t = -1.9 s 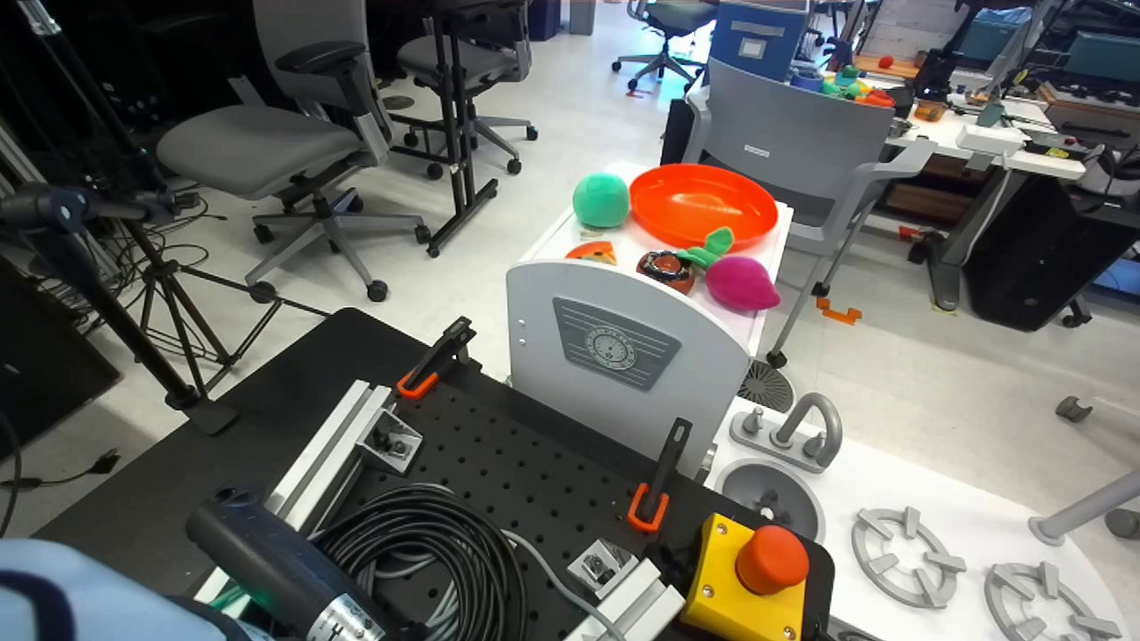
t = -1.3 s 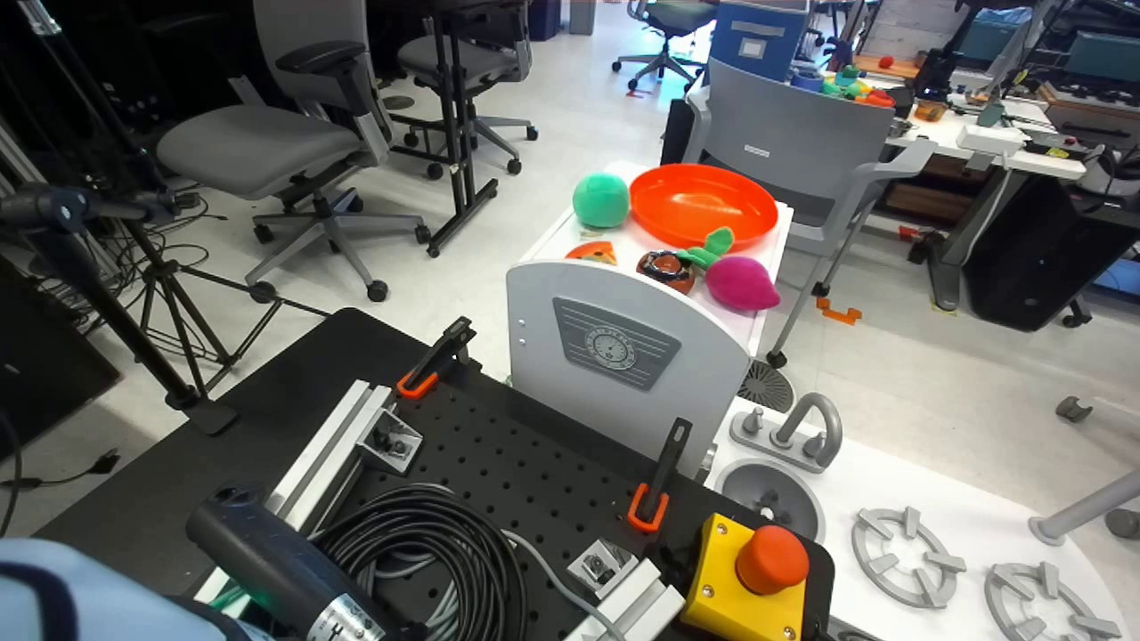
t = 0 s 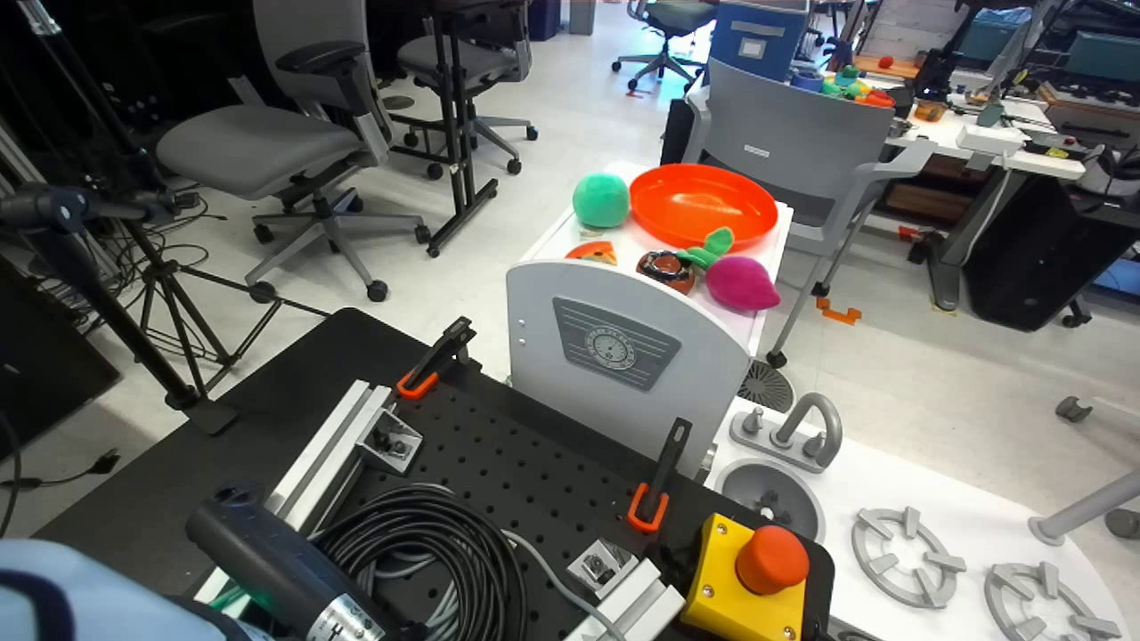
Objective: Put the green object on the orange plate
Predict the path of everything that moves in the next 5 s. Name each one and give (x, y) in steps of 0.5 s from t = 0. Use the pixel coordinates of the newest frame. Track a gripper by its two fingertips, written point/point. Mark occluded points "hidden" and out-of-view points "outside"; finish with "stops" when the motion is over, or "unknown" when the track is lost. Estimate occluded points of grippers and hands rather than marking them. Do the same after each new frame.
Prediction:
gripper: outside outside outside outside outside outside outside outside outside outside (631, 6)/(524, 16)

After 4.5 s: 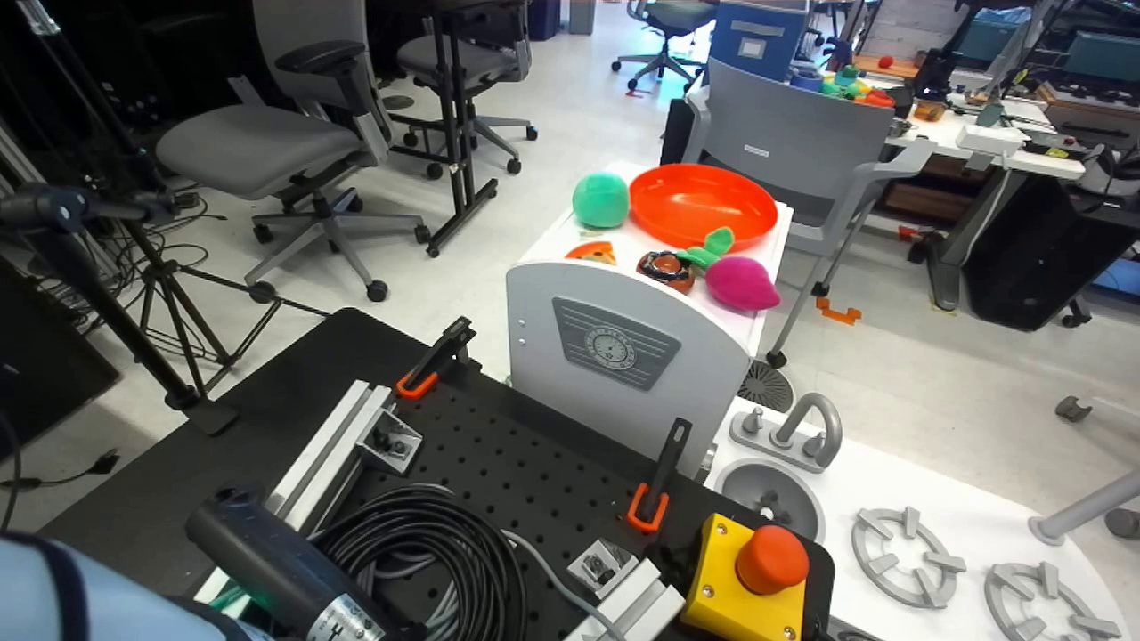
gripper: outside (632, 7)/(525, 17) (645, 1)/(546, 11) outside/(566, 7) (674, 26)/(577, 31) (671, 41)/(576, 43) (680, 43)/(588, 51) (660, 45)/(572, 38) (666, 60)/(580, 47) (661, 86)/(576, 70) (668, 98)/(583, 85)

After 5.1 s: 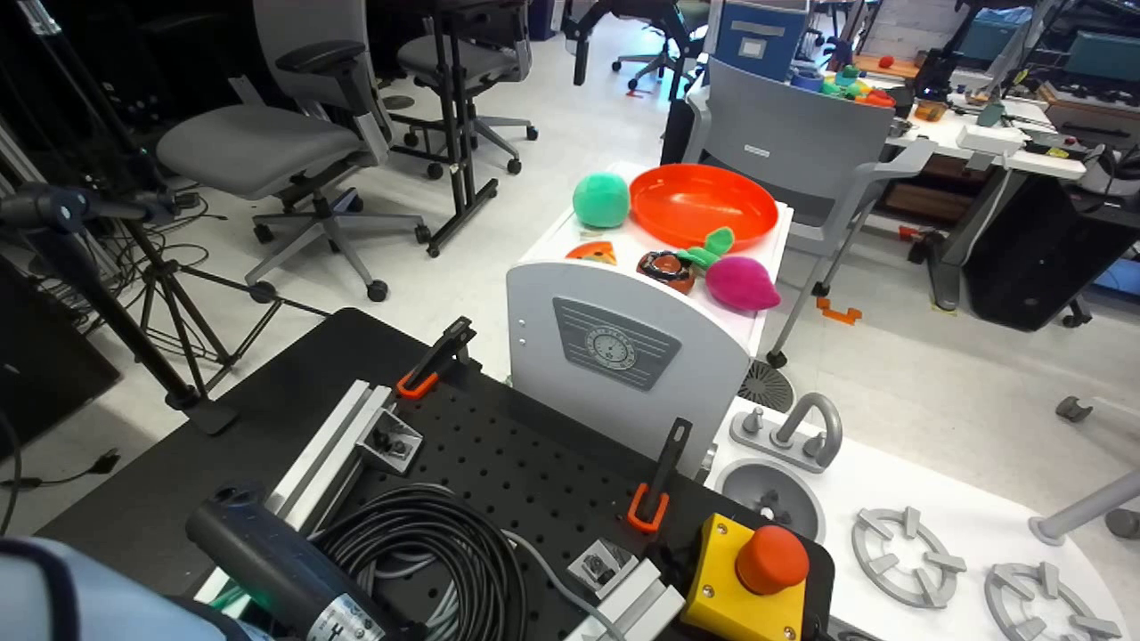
gripper: (670, 100)/(584, 87) (677, 111)/(592, 102) (678, 105)/(594, 98) (680, 87)/(598, 84) (677, 89)/(595, 87) (676, 90)/(595, 88) (666, 106)/(586, 102) (657, 127)/(579, 123) (647, 146)/(568, 140) (644, 158)/(566, 151) (644, 165)/(567, 157)

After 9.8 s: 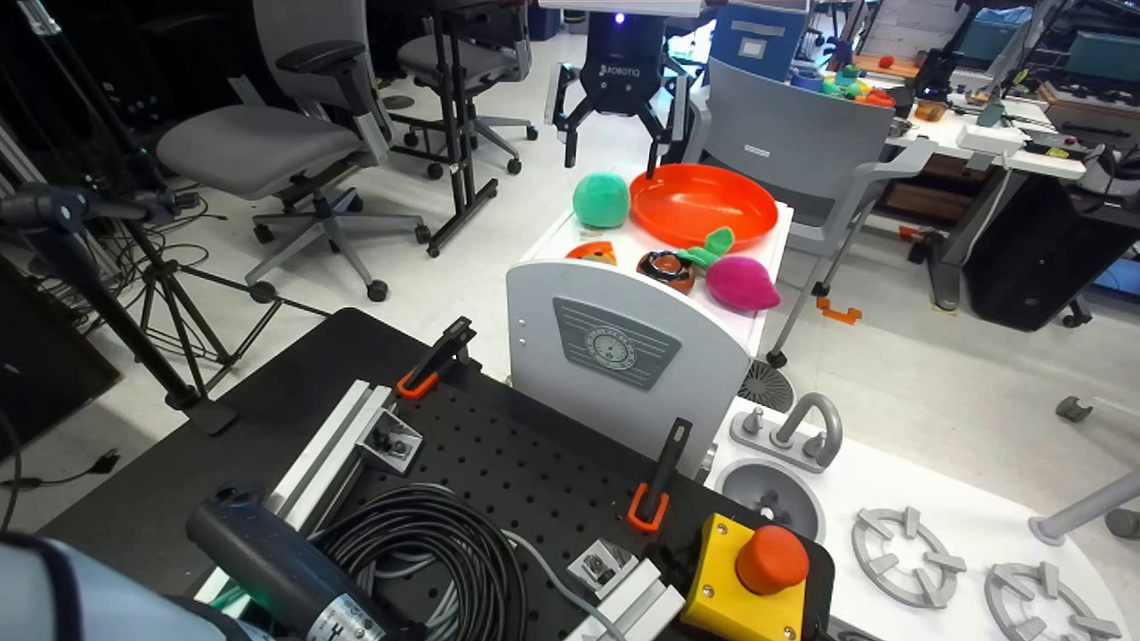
gripper: (647, 178)/(574, 169) (630, 184)/(581, 178) (610, 183)/(602, 182) (608, 181)/(605, 181) (628, 180)/(586, 175) (645, 178)/(573, 171) (641, 194)/(568, 187) (628, 201)/(580, 196) (615, 203)/(597, 201) stops

